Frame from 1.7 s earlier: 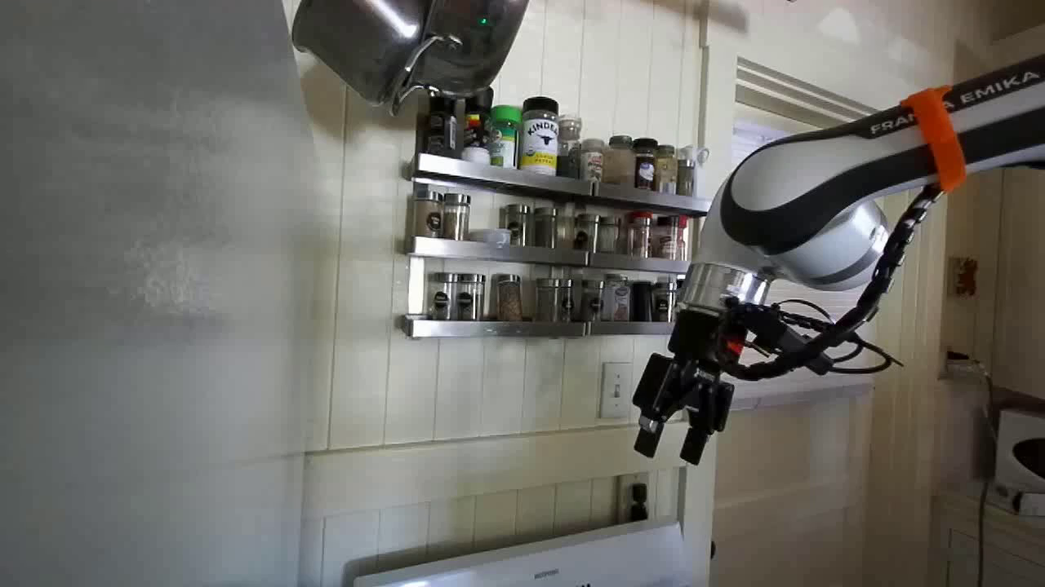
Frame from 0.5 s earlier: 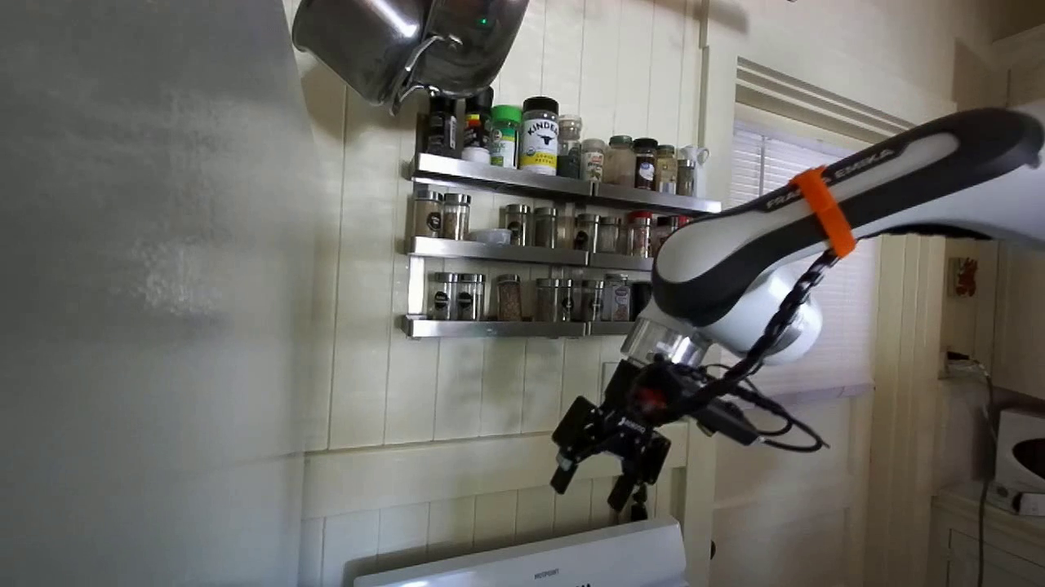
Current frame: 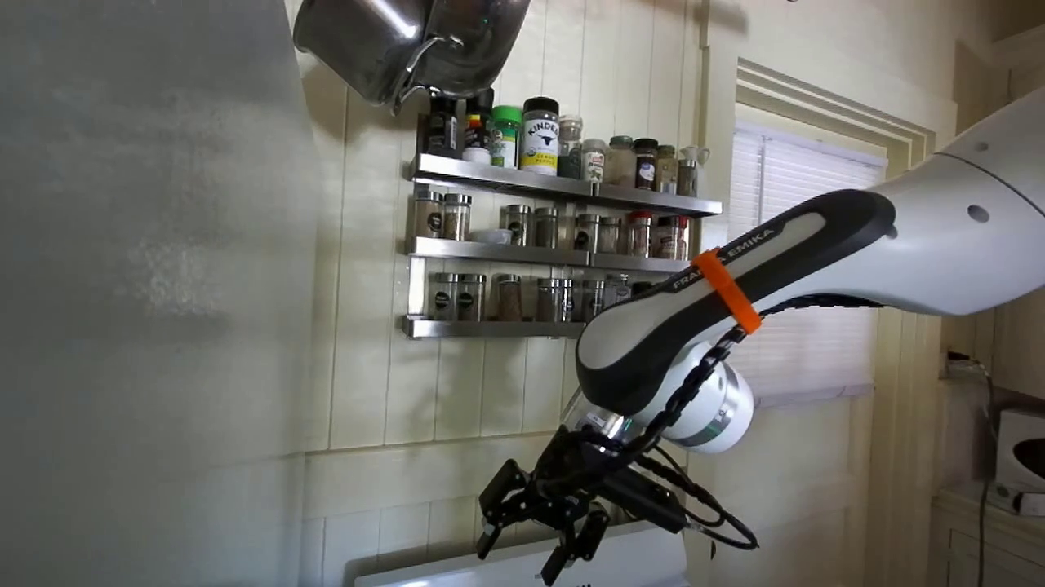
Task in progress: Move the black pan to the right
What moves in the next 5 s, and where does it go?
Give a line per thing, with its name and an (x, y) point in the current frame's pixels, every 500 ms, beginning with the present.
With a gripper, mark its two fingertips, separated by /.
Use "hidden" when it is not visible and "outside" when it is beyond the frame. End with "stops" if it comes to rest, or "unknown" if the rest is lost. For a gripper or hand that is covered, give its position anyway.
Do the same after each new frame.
gripper: (542, 579)/(481, 555) outside/(438, 560) outside/(378, 585) outside outside outside outside outside outside outside outside

